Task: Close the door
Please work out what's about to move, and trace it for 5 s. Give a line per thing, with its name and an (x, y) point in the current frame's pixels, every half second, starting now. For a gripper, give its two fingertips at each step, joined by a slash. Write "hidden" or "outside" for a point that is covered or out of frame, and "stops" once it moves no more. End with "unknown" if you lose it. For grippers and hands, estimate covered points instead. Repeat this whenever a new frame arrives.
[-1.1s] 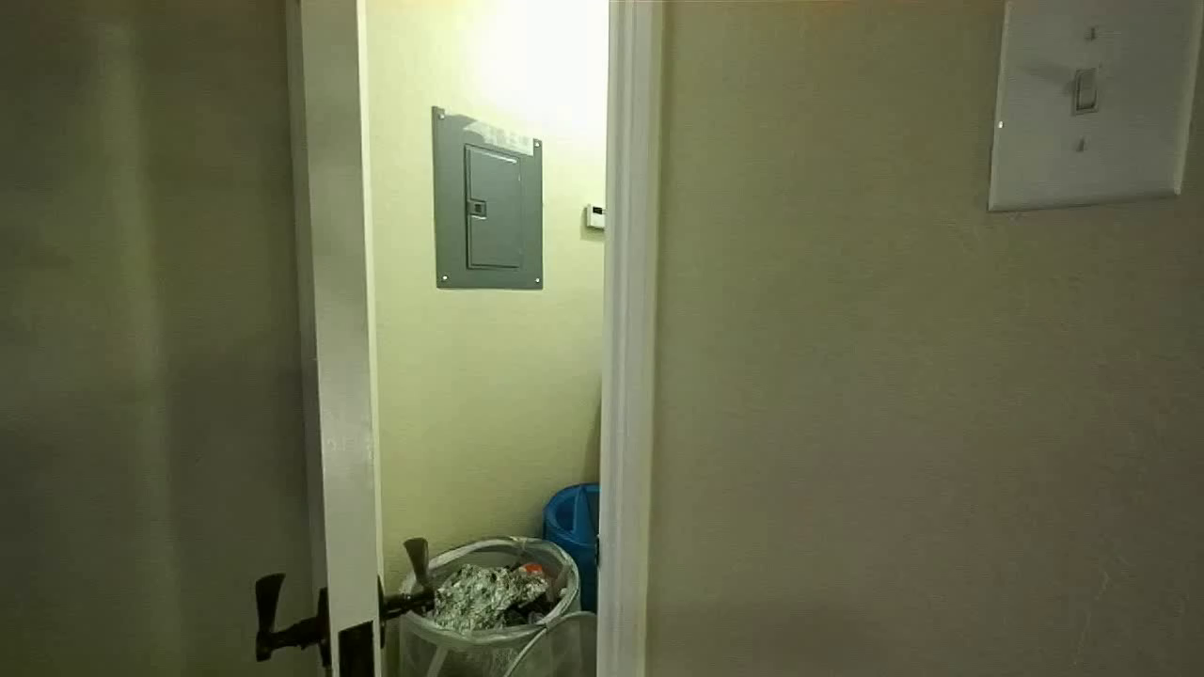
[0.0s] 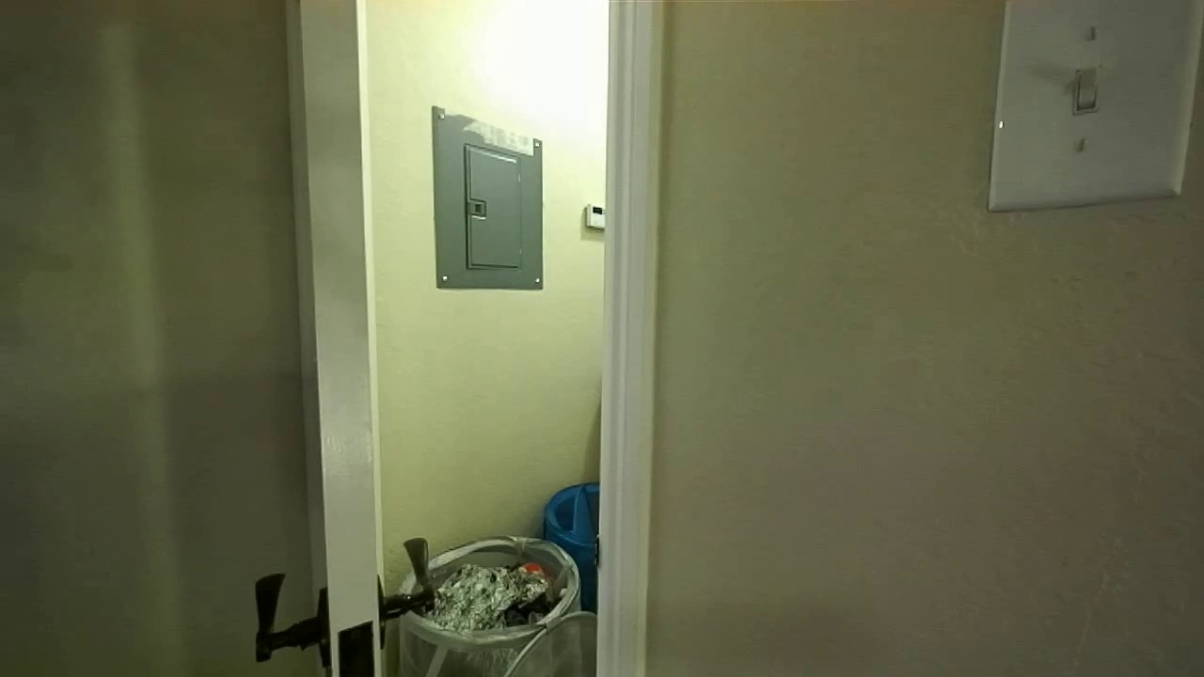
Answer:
white paneled door: (342, 338) (342, 338) (342, 338) (346, 338) (369, 338) (410, 338) (444, 338) (457, 338) stops
black robot gripper: outside outside (184, 441)/(192, 403) (305, 397)/(298, 364) (355, 384)/(345, 351) (429, 388)/(415, 357) (472, 396)/(455, 364) (501, 391)/(481, 361) (515, 385)/(493, 357) (503, 394)/(479, 366) (490, 403)/(466, 375)

